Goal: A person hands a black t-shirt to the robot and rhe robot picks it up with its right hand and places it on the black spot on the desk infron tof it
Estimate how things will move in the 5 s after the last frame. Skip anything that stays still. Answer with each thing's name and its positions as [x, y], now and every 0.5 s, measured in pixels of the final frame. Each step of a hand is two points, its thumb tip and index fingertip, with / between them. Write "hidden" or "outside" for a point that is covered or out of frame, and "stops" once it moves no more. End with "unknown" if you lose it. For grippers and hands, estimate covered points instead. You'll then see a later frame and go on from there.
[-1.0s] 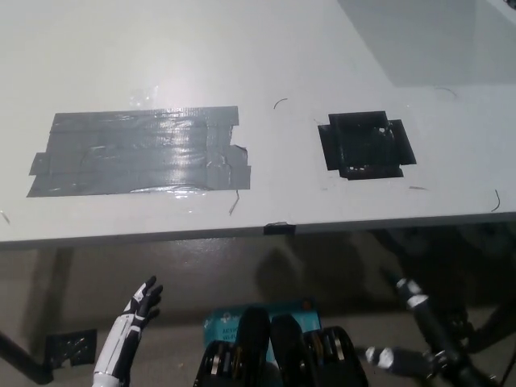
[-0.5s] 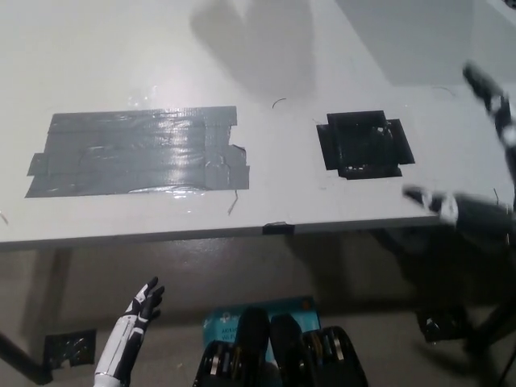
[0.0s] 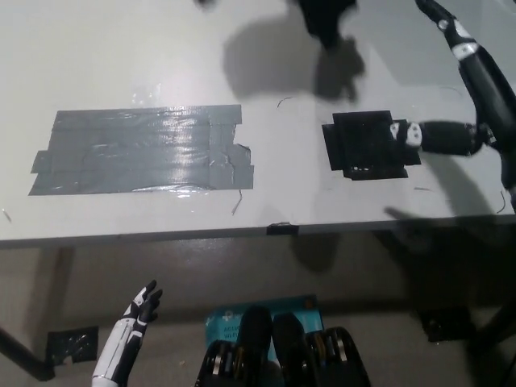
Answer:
black t-shirt: [318, 4] [322, 71] [337, 118] [342, 108] [361, 96] [377, 85] [358, 133] [359, 143] stops
left robot hand: [160, 291]/[154, 281] [161, 290]/[155, 281] [161, 282]/[155, 273] [161, 281]/[155, 272] [160, 274]/[154, 264] [160, 269]/[153, 260] [159, 264]/[153, 255] [160, 264]/[153, 255] [160, 264]/[154, 255] [161, 257]/[155, 248] [162, 251]/[156, 241]
right robot hand: [377, 133]/[418, 1] [352, 139]/[353, 18] [356, 101]/[365, 27] [373, 88]/[386, 32] [398, 59]/[412, 1] [416, 44]/[435, 0] [370, 108]/[373, 52] [371, 139]/[369, 79] [389, 147]/[389, 73] [405, 151]/[400, 80] [419, 191]/[403, 107]
human hand: outside [349, 26]/[324, 20] [353, 44]/[322, 48] [374, 52]/[336, 44] [356, 26]/[314, 42] outside outside outside outside outside outside

